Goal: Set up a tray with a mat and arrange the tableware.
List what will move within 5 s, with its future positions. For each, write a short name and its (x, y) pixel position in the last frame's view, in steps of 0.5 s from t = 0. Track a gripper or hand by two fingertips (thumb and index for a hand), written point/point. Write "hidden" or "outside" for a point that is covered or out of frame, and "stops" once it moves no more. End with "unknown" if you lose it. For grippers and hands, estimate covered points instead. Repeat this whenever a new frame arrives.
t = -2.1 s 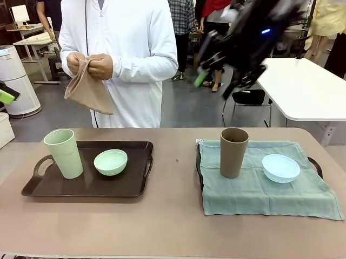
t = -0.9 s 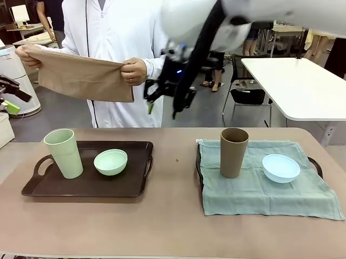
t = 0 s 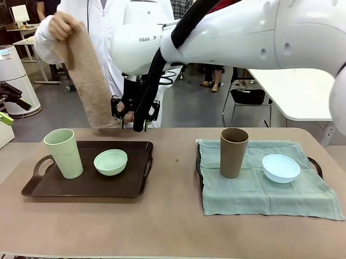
light green cup: (64, 154) (64, 154) (64, 154) (64, 154) (64, 154) (64, 154) (65, 154) (66, 154) (62, 148) (51, 134) (40, 119)
light green bowl: (110, 162) (110, 162) (110, 162) (110, 162) (110, 162) (110, 162) (110, 162) (112, 162) (113, 157) (111, 146) (108, 135)
beige cloth mat: (89, 79) (89, 80) (90, 84) (90, 88) (91, 93) (95, 96) (100, 96) (99, 94) (94, 92) (91, 95) (88, 99)
hand on the left: (78, 26)/(74, 31) (87, 33)/(82, 38) (90, 37)/(87, 42) (90, 39)/(88, 44) (91, 41)/(90, 47) (90, 43)/(89, 48) (89, 47)/(88, 51) (79, 49)/(79, 54) (60, 51)/(61, 56) (47, 60)/(47, 66) (35, 70)/(33, 77)
hand on the right: (120, 117)/(118, 121) (102, 61)/(102, 65) (94, 39)/(95, 44) (93, 41)/(95, 46) (93, 43)/(94, 49) (92, 45)/(92, 50) (91, 48)/(92, 53) (98, 51)/(102, 56) (111, 55)/(115, 60) (119, 64)/(121, 69) (127, 72)/(127, 78)
robot's left gripper: (12, 123)/(30, 109) (23, 135)/(38, 121) (24, 140)/(40, 127) (33, 152)/(49, 140) (41, 153)/(56, 141) (50, 158)/(65, 146) (55, 162)/(71, 150) (67, 159)/(69, 157) (63, 161)/(72, 154) (58, 160)/(72, 150) (35, 135)/(51, 122)
robot's right gripper: (145, 130)/(124, 128) (139, 144)/(118, 145) (135, 146)/(114, 146) (135, 152)/(115, 153) (138, 161)/(118, 161) (140, 163)/(121, 164) (138, 164)/(124, 164) (135, 164)/(126, 165) (129, 161)/(128, 161) (130, 160)/(129, 160) (127, 143)/(125, 143)

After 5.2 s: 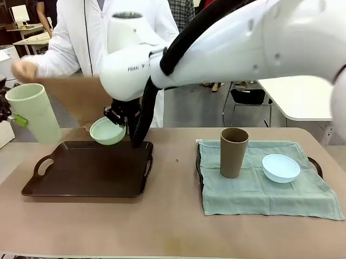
light green cup: (35, 113) (32, 105) (32, 107) (32, 106) (32, 106) (32, 106) (32, 106) (32, 106) (36, 112) (56, 139) (62, 140)
light green bowl: (108, 131) (108, 122) (108, 124) (108, 123) (108, 123) (108, 123) (108, 123) (108, 123) (109, 127) (118, 144) (117, 157)
beige cloth mat: (86, 100) (90, 148) (89, 167) (89, 174) (89, 178) stops
hand on the left: (30, 74)/(27, 81) (21, 155)/(19, 163) (15, 175)/(15, 187) outside outside outside (85, 124)/(81, 130) (92, 127)/(90, 133) (93, 128)/(90, 134) (89, 128)/(85, 134) (89, 128)/(85, 134)
hand on the right: (130, 76)/(130, 82) (144, 154)/(142, 163) (139, 176)/(142, 190) (151, 137)/(151, 147) (158, 106)/(157, 112) (161, 107)/(161, 113) (166, 115)/(167, 120) (170, 128)/(173, 133) (169, 130)/(172, 135) (163, 129)/(165, 135) (164, 129)/(167, 135)
robot's left gripper: (27, 123)/(43, 109) (24, 116)/(42, 102) (25, 117)/(42, 104) (25, 117)/(42, 103) (25, 117)/(42, 103) (25, 117)/(42, 103) (25, 117)/(42, 103) (25, 117)/(42, 103) (26, 118)/(42, 104) (49, 148)/(63, 136) (56, 149)/(69, 135)
robot's right gripper: (127, 131)/(125, 131) (128, 124)/(126, 124) (128, 125)/(126, 125) (127, 124)/(126, 124) (127, 125)/(126, 125) (127, 125)/(126, 125) (127, 125)/(126, 125) (127, 125)/(126, 125) (128, 125)/(126, 125) (135, 147)/(134, 147) (134, 158)/(133, 158)

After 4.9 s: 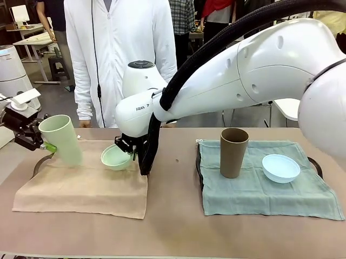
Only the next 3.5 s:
light green cup: (62, 140) (64, 140) (68, 147) (70, 151) stops
hand on the left: (89, 128)/(85, 134) (89, 128)/(85, 134) (90, 129)/(87, 135) (91, 130)/(88, 136) (92, 130)/(89, 136) (93, 127)/(90, 133) (89, 107)/(88, 115) (83, 79)/(85, 89)
hand on the right: (164, 129)/(168, 135) (164, 129)/(167, 135) (165, 129)/(168, 135) (166, 129)/(169, 135) (167, 130)/(170, 136) (168, 131)/(171, 136) outside (128, 98)/(132, 105)
robot's left gripper: (55, 151)/(69, 137) (58, 151)/(70, 137) (64, 159)/(76, 144) (63, 162)/(76, 146) (54, 166)/(67, 153) (32, 152)/(43, 142) (13, 128)/(13, 121) (19, 129)/(9, 123)
robot's right gripper: (134, 159)/(133, 159) (134, 160)/(133, 160) (135, 164)/(133, 164) (145, 161)/(123, 161) (141, 159)/(123, 159) (148, 156)/(131, 156) (171, 146)/(153, 147) (169, 138)/(149, 139)

